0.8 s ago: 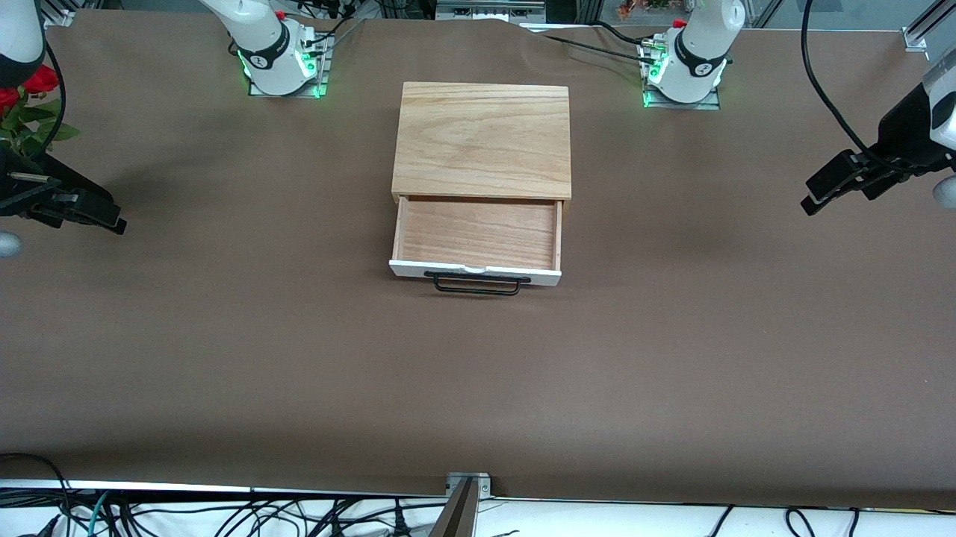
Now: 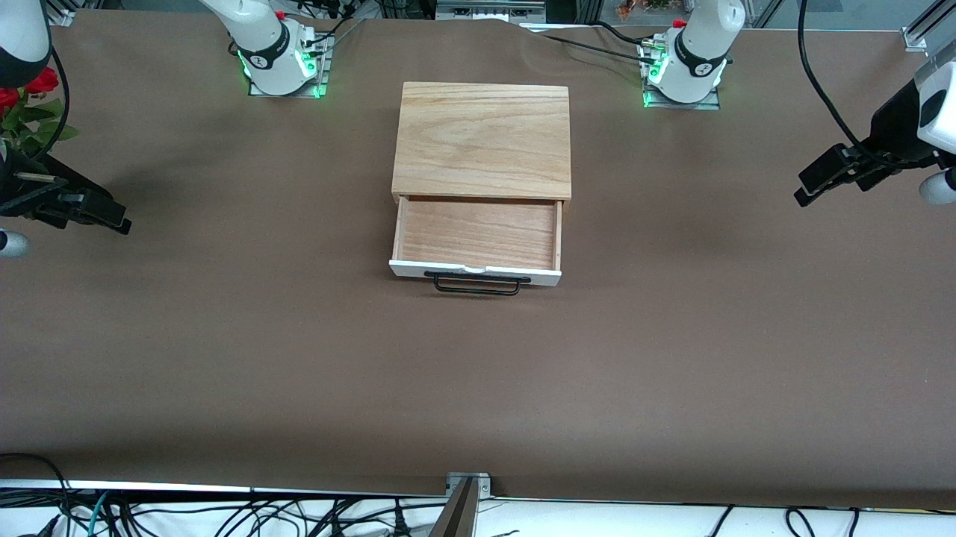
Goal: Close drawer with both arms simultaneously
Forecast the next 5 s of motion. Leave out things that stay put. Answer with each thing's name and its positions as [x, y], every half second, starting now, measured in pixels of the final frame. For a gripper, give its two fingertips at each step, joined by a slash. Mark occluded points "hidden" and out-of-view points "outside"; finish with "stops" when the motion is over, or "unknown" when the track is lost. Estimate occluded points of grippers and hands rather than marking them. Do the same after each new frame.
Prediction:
robot's left gripper: [799, 200]/[855, 185] [799, 198]/[855, 183] [803, 198]/[858, 183] [801, 196]/[860, 186] [807, 194]/[868, 189] [789, 199]/[849, 197] [717, 224]/[772, 226] [658, 253]/[706, 257] [572, 292]/[610, 294] [527, 300]/[564, 303] [511, 291]/[548, 295]
robot's right gripper: [69, 225]/[126, 230] [69, 225]/[126, 230] [69, 225]/[126, 230] [69, 225]/[126, 230] [82, 232]/[138, 237] [171, 271]/[222, 269] [273, 302]/[320, 294] [345, 310]/[387, 301] [386, 298]/[427, 286] [397, 293]/[437, 281] [397, 292]/[436, 280]

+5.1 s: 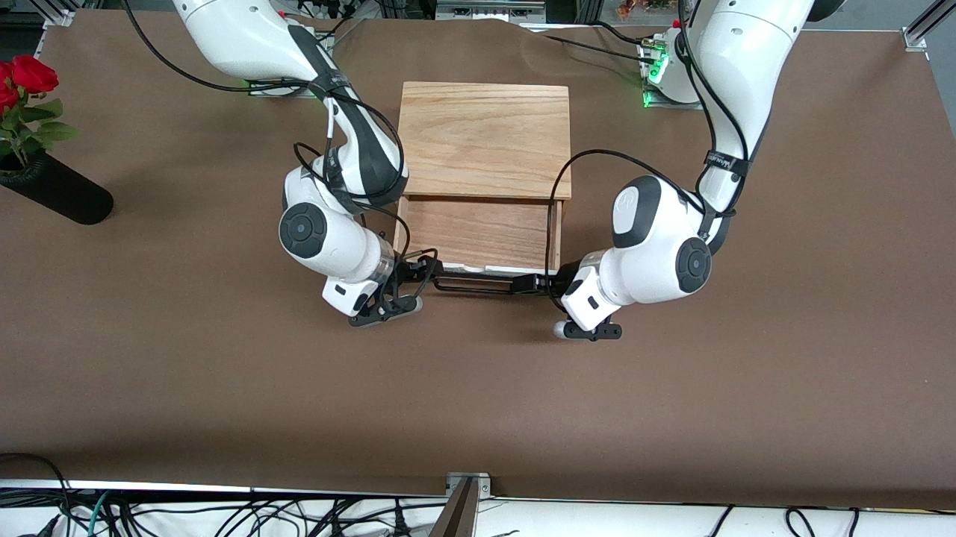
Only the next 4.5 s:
wooden drawer with white front: [478, 233] [478, 227] [480, 208] [481, 187] [482, 167] stops
robot's left gripper: [510, 289]/[547, 292] [507, 278]/[543, 282] [510, 252]/[546, 257] [514, 232]/[550, 237] [522, 205]/[558, 212] [534, 201]/[571, 206] [598, 236]/[638, 241] [694, 230]/[751, 241] [782, 161]/[848, 166] [781, 170]/[845, 174]
robot's right gripper: [396, 291]/[436, 279] [396, 286]/[436, 275] [395, 262]/[435, 248] [393, 244]/[432, 230] [393, 218]/[432, 204] [392, 210]/[430, 196] [361, 257]/[402, 246] [268, 296]/[317, 289] [130, 286]/[187, 290] [64, 245]/[129, 248]

